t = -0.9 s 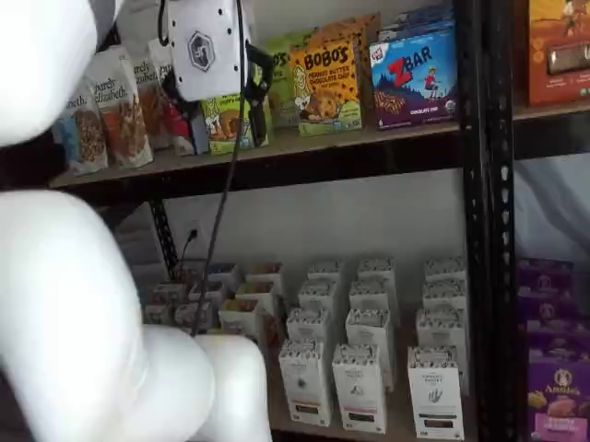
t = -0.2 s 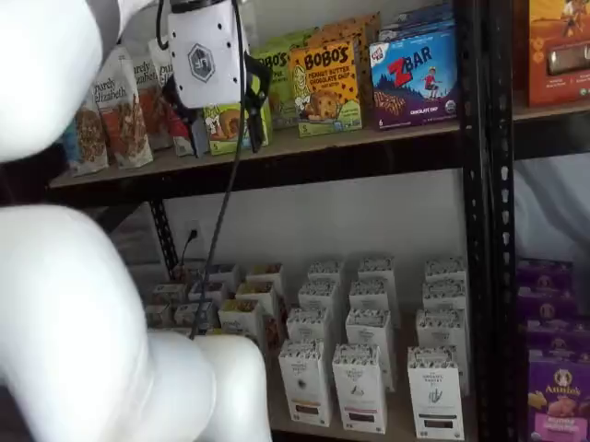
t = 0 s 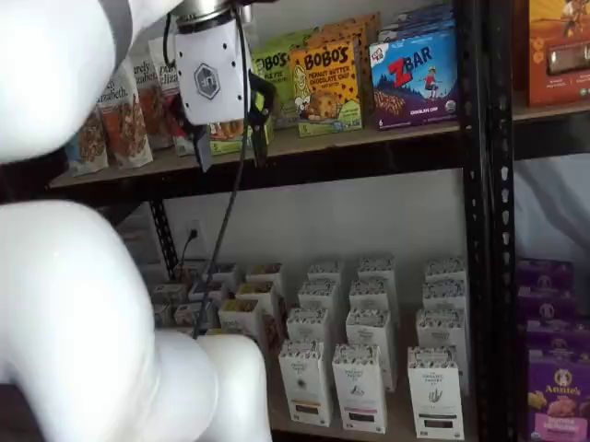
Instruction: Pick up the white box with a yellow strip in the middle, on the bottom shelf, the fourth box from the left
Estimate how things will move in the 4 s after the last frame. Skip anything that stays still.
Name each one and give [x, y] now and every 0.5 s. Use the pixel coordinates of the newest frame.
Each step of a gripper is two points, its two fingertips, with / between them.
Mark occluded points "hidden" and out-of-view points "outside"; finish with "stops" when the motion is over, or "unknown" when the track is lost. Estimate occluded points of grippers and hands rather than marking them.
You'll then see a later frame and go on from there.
gripper: [208, 161]/[259, 157] [221, 209]/[268, 205] [225, 255]/[268, 252] [229, 284]/[268, 281] [242, 294]/[278, 294] [254, 304]/[288, 305] [256, 316]/[289, 319] [257, 324]/[289, 325] [265, 328]/[296, 330]

